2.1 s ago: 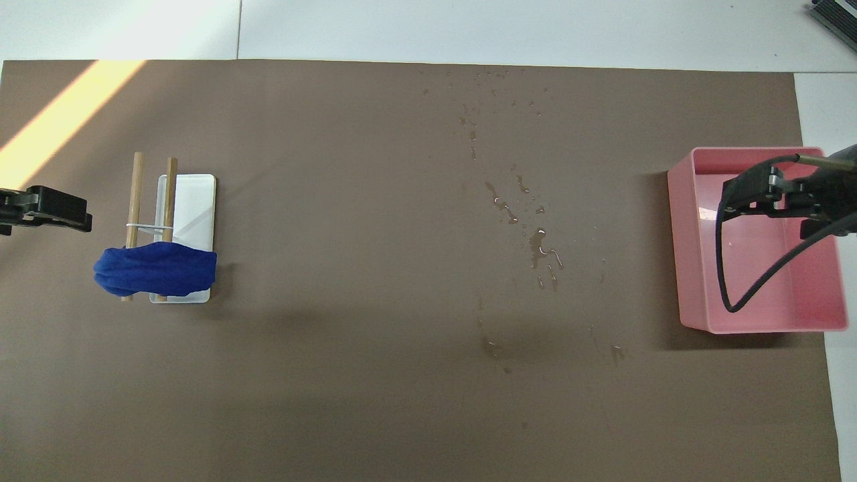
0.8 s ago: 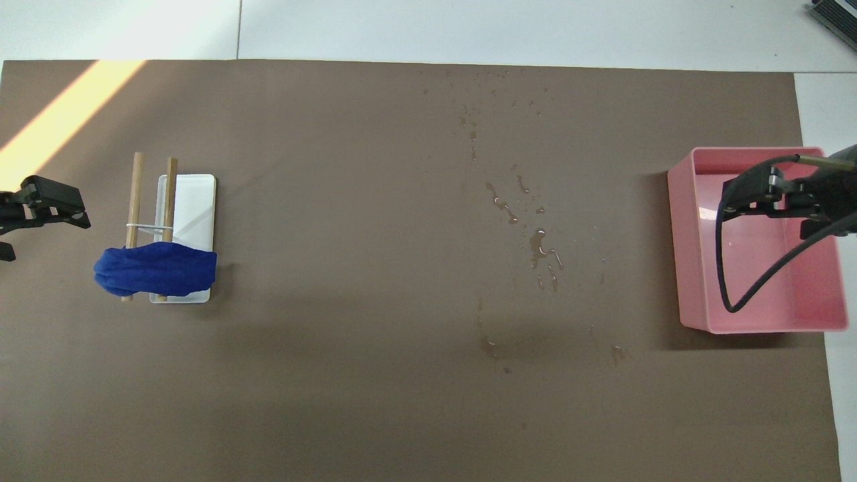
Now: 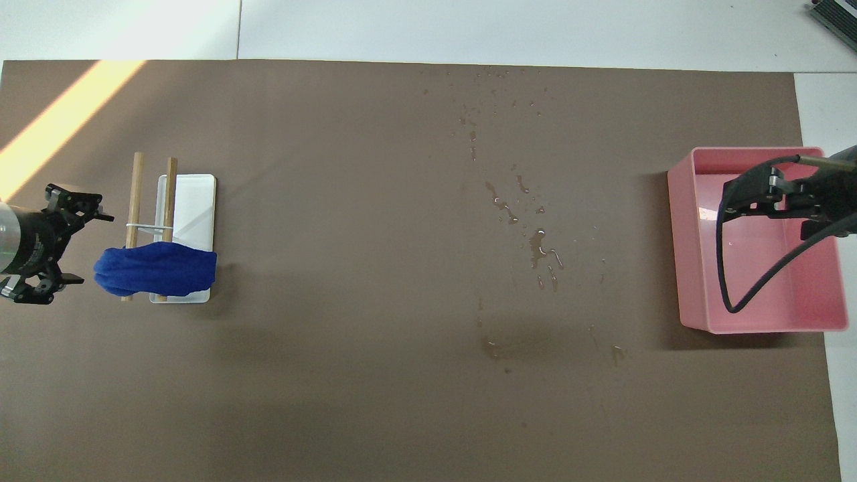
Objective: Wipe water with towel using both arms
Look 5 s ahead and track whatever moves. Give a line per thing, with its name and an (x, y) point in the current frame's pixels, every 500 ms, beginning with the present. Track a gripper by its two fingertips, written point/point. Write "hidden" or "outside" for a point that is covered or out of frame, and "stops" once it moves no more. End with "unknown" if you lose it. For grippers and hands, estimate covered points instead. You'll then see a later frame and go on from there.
blue towel: (155, 269) (155, 269) (155, 269) (157, 267) (161, 262) (170, 245) (268, 244) (331, 241) (372, 234) (395, 227) (418, 235)
robot's left gripper: (103, 217)/(75, 275) (107, 232)/(90, 287) (120, 233)/(103, 286) (118, 251)/(113, 267) (116, 248)/(111, 260) (122, 230)/(118, 242) (234, 230)/(233, 244) (310, 234)/(312, 248) (342, 225)/(346, 240) (362, 218)/(368, 233) (390, 229)/(397, 245)
robot's right gripper: (803, 231)/(725, 214) (803, 231)/(725, 214) (803, 231)/(725, 214) (803, 231)/(725, 214) (803, 231)/(725, 214) (803, 231)/(725, 214) (798, 232)/(720, 215) (725, 245)/(653, 214) (593, 259)/(541, 198) (501, 272)/(467, 200) (449, 274)/(423, 199)

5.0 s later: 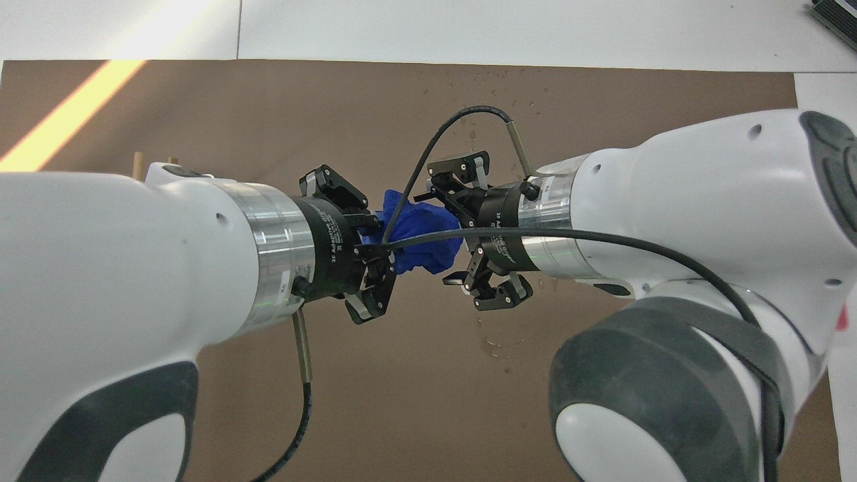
blue towel: (418, 234) (423, 244) (420, 248) (442, 238) (468, 227) (483, 194) (492, 150) (488, 141) (480, 160) (493, 171) (519, 202)
robot's left gripper: (387, 226)/(394, 242) (404, 242)/(411, 259) (404, 241)/(411, 258) (380, 207)/(405, 290) (272, 202)/(266, 287) (146, 209)/(115, 285) (57, 241)/outside (54, 259)/outside (61, 248)/outside (86, 224)/(16, 244) (93, 230)/(23, 245)
robot's right gripper: (451, 274)/(425, 200) (441, 270)/(420, 208) (429, 246)/(424, 233) (448, 231)/(444, 219) (470, 216)/(465, 205) (518, 177)/(513, 168) (506, 126)/(502, 118) (492, 111)/(487, 105) (485, 144)/(481, 139) (506, 172)/(501, 168) (529, 204)/(524, 199)

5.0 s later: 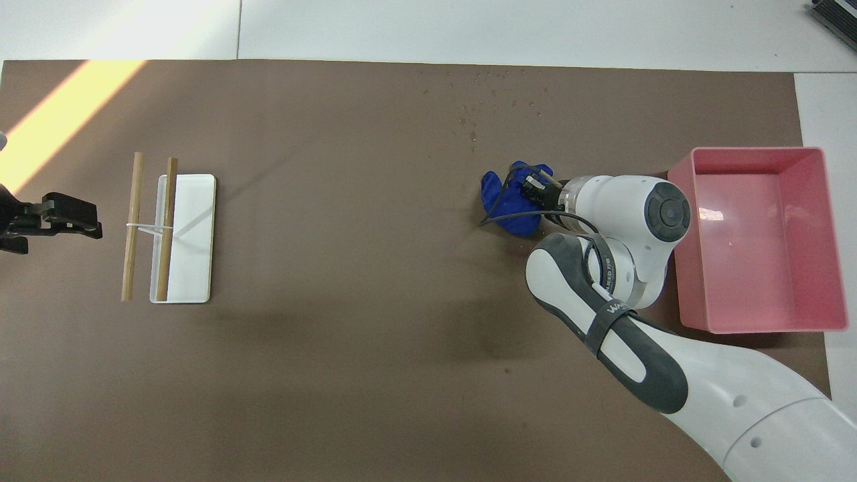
blue towel: (517, 198) (538, 243) (564, 280) (573, 299) (691, 264) (785, 256) (767, 255) (741, 272) (734, 277) stops
robot's right gripper: (527, 200)/(523, 196) (547, 245)/(542, 241) (578, 285)/(572, 281) (585, 303)/(579, 300) (697, 259)/(689, 255) (815, 236)/(804, 235) (783, 242)/(774, 241) (767, 263)/(744, 261) (786, 246)/(728, 240) (732, 238)/(666, 225) (769, 225)/(695, 206)

